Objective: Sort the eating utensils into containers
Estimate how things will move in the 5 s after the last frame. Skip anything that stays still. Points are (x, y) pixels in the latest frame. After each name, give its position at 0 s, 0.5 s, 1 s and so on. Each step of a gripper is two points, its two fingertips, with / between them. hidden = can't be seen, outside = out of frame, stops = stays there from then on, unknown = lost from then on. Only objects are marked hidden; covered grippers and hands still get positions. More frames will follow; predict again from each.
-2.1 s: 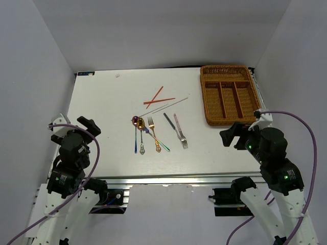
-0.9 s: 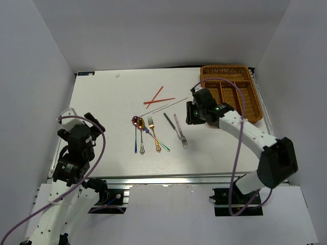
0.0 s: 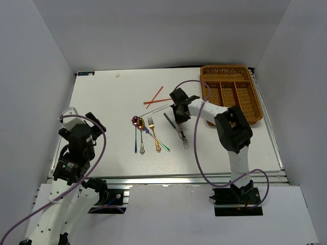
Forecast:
pink-handled fork: (181, 132) (186, 132) (196, 122) (204, 111) (208, 107) (212, 102) stops
dark-green-handled fork: (174, 128) (175, 128) (176, 128) (176, 128) (176, 128) (176, 128) (176, 128) (176, 128) (177, 126) (209, 95) (209, 101)
robot's right gripper: (179, 123)/(179, 123) (183, 123)/(183, 123) (192, 111)/(193, 111) (215, 85)/(216, 85) (212, 88)/(213, 88) (204, 88)/(217, 87) (167, 116)/(177, 111) (170, 121)/(172, 121) (170, 122)/(170, 122) (197, 86)/(197, 86) (213, 90)/(213, 90)

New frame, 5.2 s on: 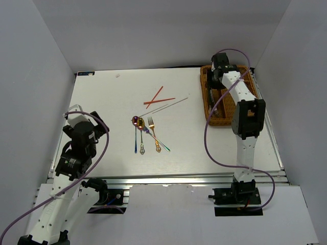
iridescent fork: (156, 138) (156, 138) (156, 138) (156, 138) (155, 139) (159, 126) (199, 113) (230, 102) stops
robot's left gripper: (84, 129)/(101, 120) (84, 129)/(101, 120) (84, 129)/(101, 120) (83, 129)/(101, 120) (83, 129)/(101, 120) (83, 129)/(101, 120) (86, 128)/(103, 120) (88, 127)/(106, 119) stops
robot's right gripper: (210, 90)/(217, 89) (189, 95)/(199, 93) (149, 131)/(153, 128) (148, 134)/(151, 132) (150, 134)/(150, 134) (151, 123)/(151, 123) (205, 93)/(205, 93) (229, 95)/(229, 95) (221, 87)/(235, 88) (164, 115)/(179, 112) (151, 137)/(159, 134)

